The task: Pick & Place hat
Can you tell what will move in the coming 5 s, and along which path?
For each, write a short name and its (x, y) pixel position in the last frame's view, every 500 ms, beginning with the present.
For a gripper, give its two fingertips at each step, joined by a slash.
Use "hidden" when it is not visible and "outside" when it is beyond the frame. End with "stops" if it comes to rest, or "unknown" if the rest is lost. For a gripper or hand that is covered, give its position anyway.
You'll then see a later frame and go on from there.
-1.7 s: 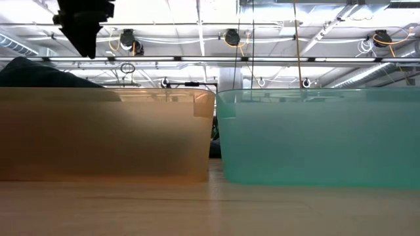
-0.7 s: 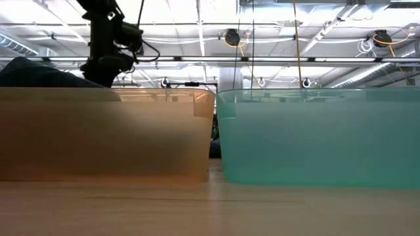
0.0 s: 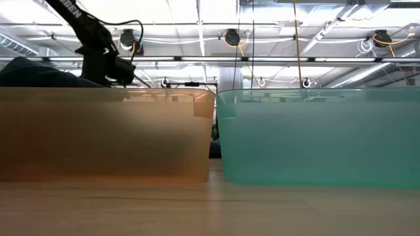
dark baseball cap: hidden hidden hidden hidden hidden hidden (73, 78) (71, 65) (89, 42) (103, 29) (101, 20)
left gripper: (94, 132)/(109, 132) (93, 142)/(107, 141) (96, 145)/(102, 144) (97, 145)/(101, 144) (97, 129)/(101, 129) (88, 107)/(92, 107) (81, 77)/(85, 77) (80, 57)/(83, 57) (94, 33)/(98, 33) (109, 20)/(113, 20) outside

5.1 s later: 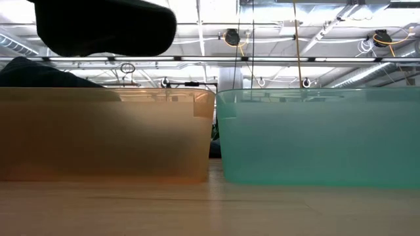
dark baseball cap: (100, 18) (89, 31) (89, 66) (81, 104) (77, 113) (72, 114) (66, 109) stops
left gripper: outside (114, 23)/(119, 23) (125, 58)/(130, 58) (120, 100)/(127, 100) (114, 110)/(128, 110) (103, 106)/(151, 103) (106, 82)/(163, 71) (127, 47)/(165, 16) outside outside outside

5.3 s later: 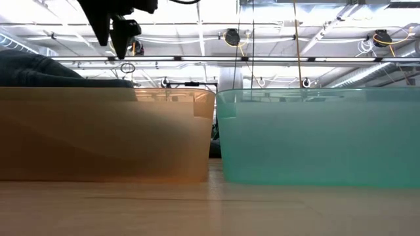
dark baseball cap: (235, 144) (235, 144) (235, 144) (235, 144) (235, 144) (235, 144) (235, 144) (235, 144) (235, 140) (236, 121) (237, 106)
left gripper: (104, 45)/(121, 59) (131, 51)/(144, 62) (146, 54)/(156, 64) (146, 52)/(156, 63) (146, 52)/(155, 63) (145, 51)/(154, 62) stops
right gripper: outside outside outside (248, 49)/(254, 51) (248, 82)/(262, 85) (240, 101)/(257, 104) (233, 120)/(252, 123) (229, 136)/(246, 139) (235, 131)/(241, 132) (238, 97)/(243, 98) (240, 70)/(244, 71)

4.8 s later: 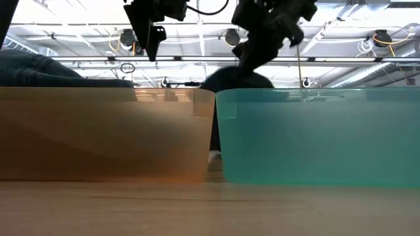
dark baseball cap: (236, 110) (239, 99) (248, 84) (241, 41) (236, 17) (231, 6) (221, 0) (202, 0) (207, 0) stops
left gripper: (144, 49)/(153, 62) (144, 49)/(153, 62) (144, 49)/(154, 62) (155, 28)/(162, 42) outside outside outside outside outside outside outside
right gripper: (240, 76)/(244, 77) (242, 59)/(246, 61) (249, 34)/(254, 35) outside outside outside outside outside outside outside outside

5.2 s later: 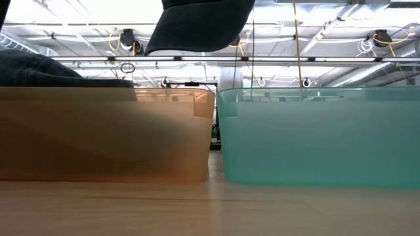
dark baseball cap: (207, 0) (197, 0) (161, 0) (180, 0) (161, 0) (167, 0) (180, 10) (170, 17) (159, 24) (144, 31) (110, 44)

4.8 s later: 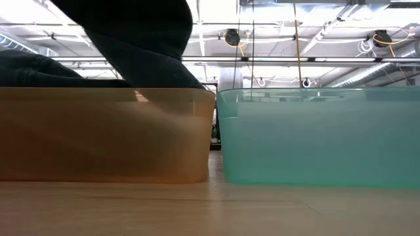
dark baseball cap: (125, 36) (89, 56) (77, 69) stops
left gripper: outside outside outside outside outside outside outside outside (106, 13)/(126, 12) (111, 54)/(131, 53) (118, 88)/(137, 86)

